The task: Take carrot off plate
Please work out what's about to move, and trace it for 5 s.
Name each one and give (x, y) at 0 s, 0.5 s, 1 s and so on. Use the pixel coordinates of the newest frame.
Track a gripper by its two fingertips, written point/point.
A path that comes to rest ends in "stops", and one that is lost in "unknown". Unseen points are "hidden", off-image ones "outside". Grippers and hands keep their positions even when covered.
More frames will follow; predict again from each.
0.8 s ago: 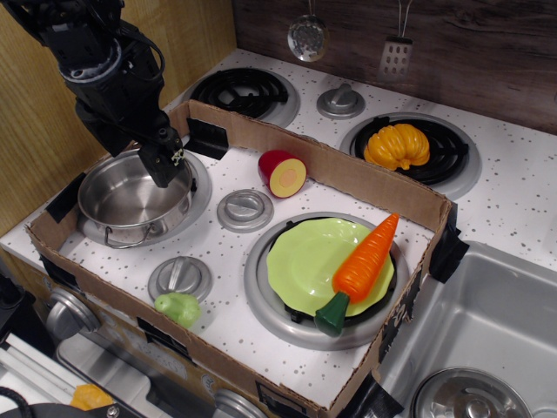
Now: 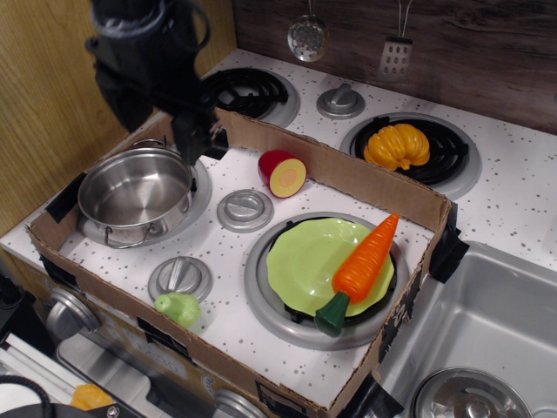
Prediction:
orange toy carrot: (360, 272) (360, 272) (360, 272) (360, 272) (357, 273) (345, 268) (338, 266) (297, 212) (266, 157) (238, 138) (212, 143)
black robot gripper: (131, 130)/(191, 164) (220, 156)/(294, 179) (279, 215)/(353, 239) (318, 248)/(392, 267) (317, 267)/(389, 285) (318, 268)/(373, 283) (315, 267)/(365, 282) (278, 215)/(324, 226) (244, 169)/(289, 165) (217, 154)/(258, 142) (193, 159)/(231, 145)

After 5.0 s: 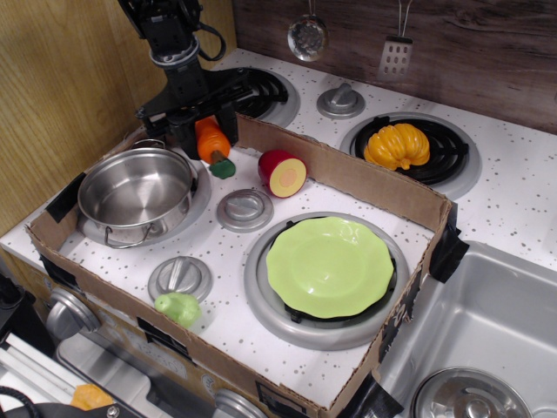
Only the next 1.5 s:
orange toy carrot: (212, 143) (236, 165) (240, 169) (240, 169)
black robot gripper: (193, 159)/(231, 145) (191, 146)/(247, 131) (185, 135)/(249, 125) (205, 116)/(272, 111)

